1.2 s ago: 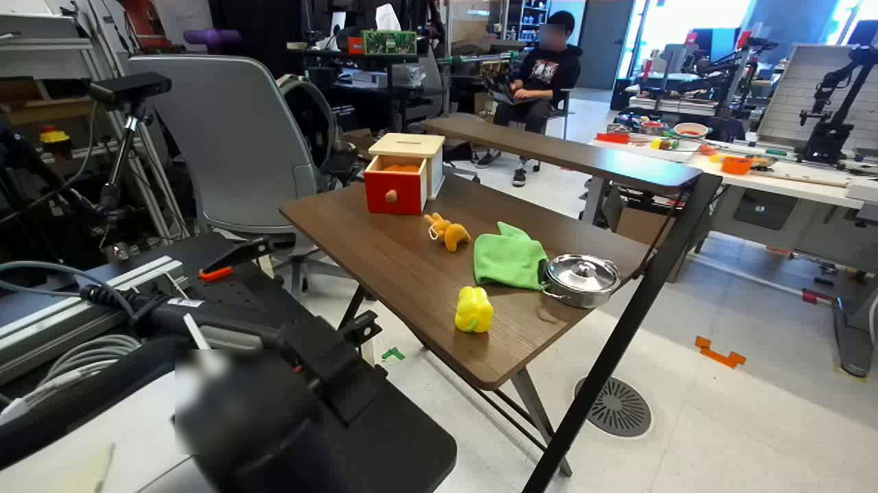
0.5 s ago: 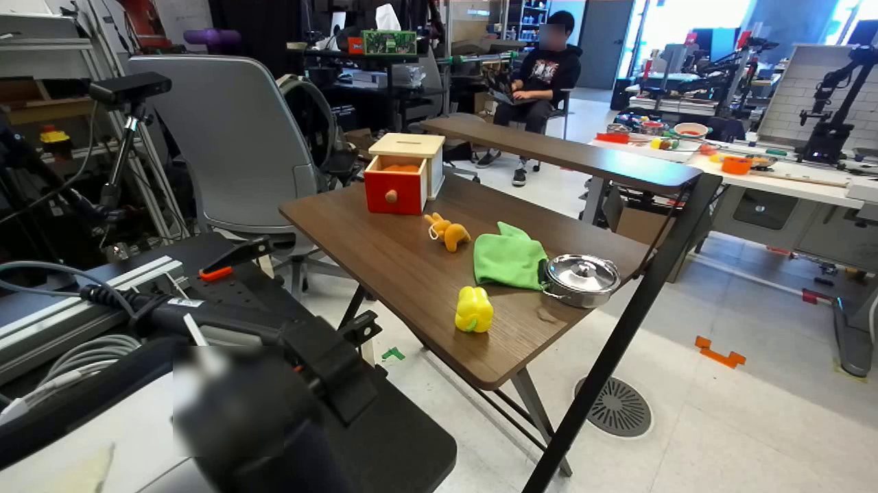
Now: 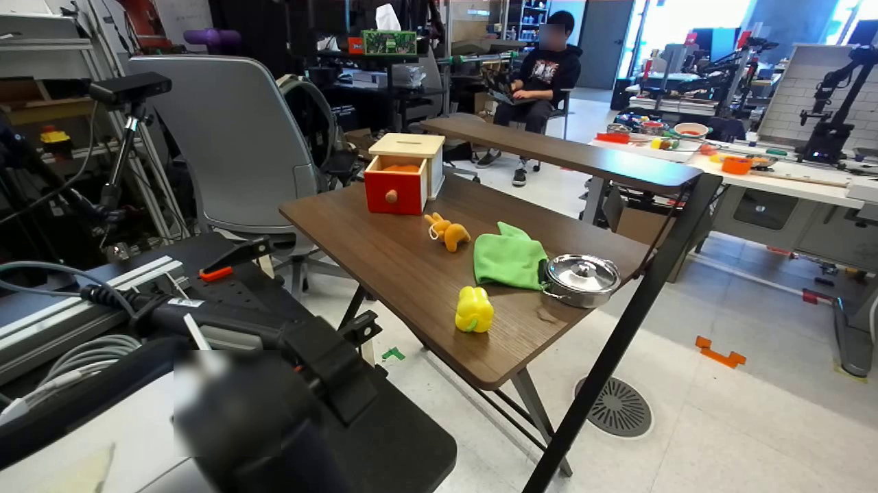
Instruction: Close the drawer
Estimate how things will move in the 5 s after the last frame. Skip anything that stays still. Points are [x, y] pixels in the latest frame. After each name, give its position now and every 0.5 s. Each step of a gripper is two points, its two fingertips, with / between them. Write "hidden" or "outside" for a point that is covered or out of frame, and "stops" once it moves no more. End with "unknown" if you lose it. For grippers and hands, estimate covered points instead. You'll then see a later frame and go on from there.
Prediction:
gripper: [331, 31]/[307, 55] [435, 157]/[395, 150] [435, 183]/[398, 173] [435, 187]/[398, 177] [438, 194]/[397, 184] [419, 191]/[376, 181] [398, 200]/[354, 189] [405, 207]/[360, 198] [407, 200]/[363, 194] [415, 196]/[373, 192] [418, 194]/[376, 190]

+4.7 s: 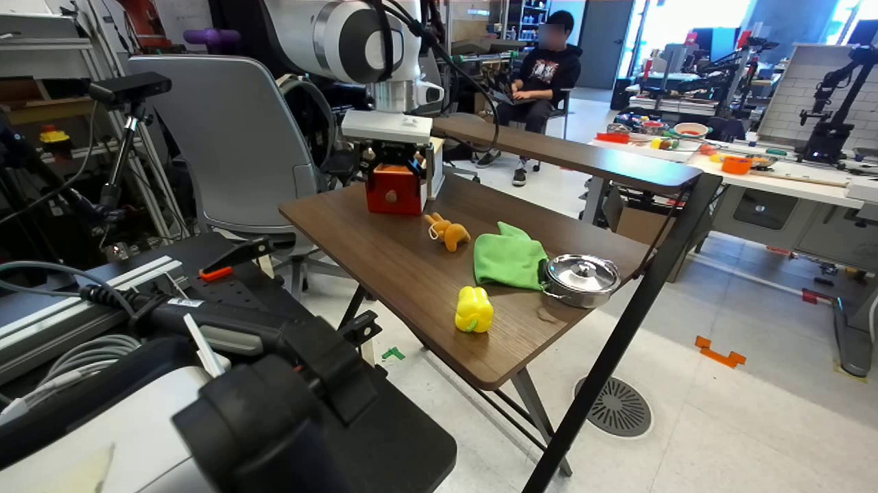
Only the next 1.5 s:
red wooden drawer: [397, 185] [398, 182] [403, 173] [406, 169]
gripper: [417, 194]/[375, 190] [421, 192]/[380, 188] [431, 178]/[393, 174] [435, 175]/[398, 171]

